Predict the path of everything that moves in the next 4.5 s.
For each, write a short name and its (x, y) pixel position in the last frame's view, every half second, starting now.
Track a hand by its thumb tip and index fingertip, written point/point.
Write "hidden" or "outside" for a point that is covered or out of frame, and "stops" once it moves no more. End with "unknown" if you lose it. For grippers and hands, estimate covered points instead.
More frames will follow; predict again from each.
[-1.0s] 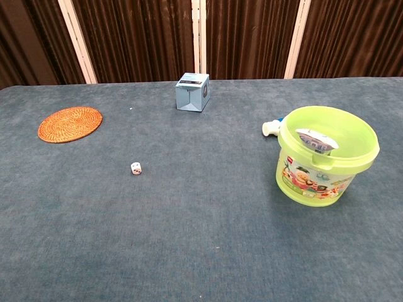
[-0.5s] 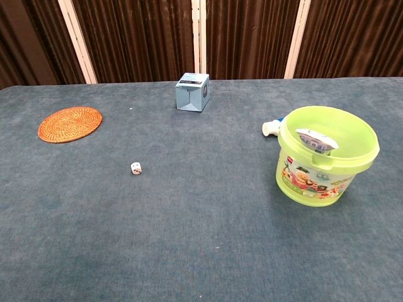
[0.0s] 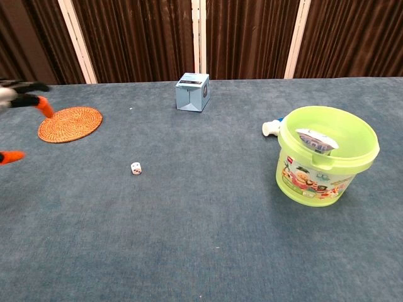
small white die: (136, 168) (136, 168) (136, 168) (136, 168) (136, 168) (136, 169) (135, 154) (133, 134) (142, 185) (150, 204)
left robot hand: (24, 154)/(50, 116) (110, 159)/(132, 137) (125, 169)/(147, 150) (128, 172)/(148, 155) (131, 176)/(145, 162) (131, 173)/(142, 165) (131, 157)/(140, 150) (123, 120)/(138, 102) (92, 97)/(131, 45) (40, 121)/(74, 62)

